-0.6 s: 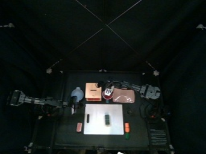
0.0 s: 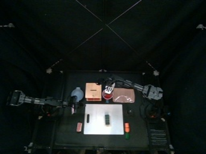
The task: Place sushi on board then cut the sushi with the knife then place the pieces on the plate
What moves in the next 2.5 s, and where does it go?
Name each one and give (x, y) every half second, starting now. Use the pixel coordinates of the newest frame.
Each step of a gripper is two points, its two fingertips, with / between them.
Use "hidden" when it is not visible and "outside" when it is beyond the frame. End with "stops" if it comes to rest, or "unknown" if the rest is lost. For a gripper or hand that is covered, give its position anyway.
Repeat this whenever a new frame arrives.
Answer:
red plastic knife: (108, 93) (110, 91) (111, 99) (109, 106) (110, 111) (109, 113)
robot's left gripper: (85, 105)/(85, 105) (84, 105)/(84, 105) (84, 104)/(84, 104) (85, 103)/(85, 103) (89, 104)/(88, 111) (96, 108)/(95, 115)
robot's right gripper: (111, 92)/(111, 92) (113, 91)/(113, 90) (114, 99)/(114, 98) (114, 108)/(114, 107) (116, 112)/(116, 112) (115, 114)/(115, 113)

